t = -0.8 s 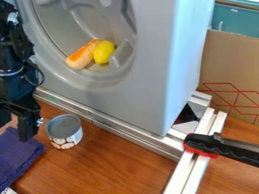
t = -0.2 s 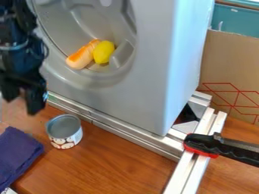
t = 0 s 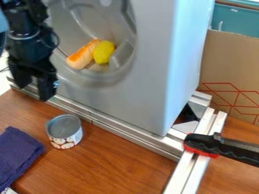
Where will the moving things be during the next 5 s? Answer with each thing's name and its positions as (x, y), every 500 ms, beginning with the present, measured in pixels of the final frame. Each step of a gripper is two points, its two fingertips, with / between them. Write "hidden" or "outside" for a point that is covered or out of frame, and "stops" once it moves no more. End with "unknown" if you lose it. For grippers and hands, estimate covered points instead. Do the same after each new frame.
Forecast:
toy bread loaf: (84, 54) (84, 54) (84, 54) (85, 54) (87, 53) (86, 53) (79, 56) (61, 58) (70, 98) (84, 127) (87, 138)
black robot gripper: (23, 87)/(45, 100) (34, 69)/(55, 82) (44, 59)/(63, 71) (51, 60)/(70, 72) (66, 60)/(83, 71) (70, 57)/(85, 68) (64, 62)/(79, 71) (44, 65)/(60, 75) (50, 105)/(68, 116) (63, 134)/(80, 146) (66, 146)/(83, 157)

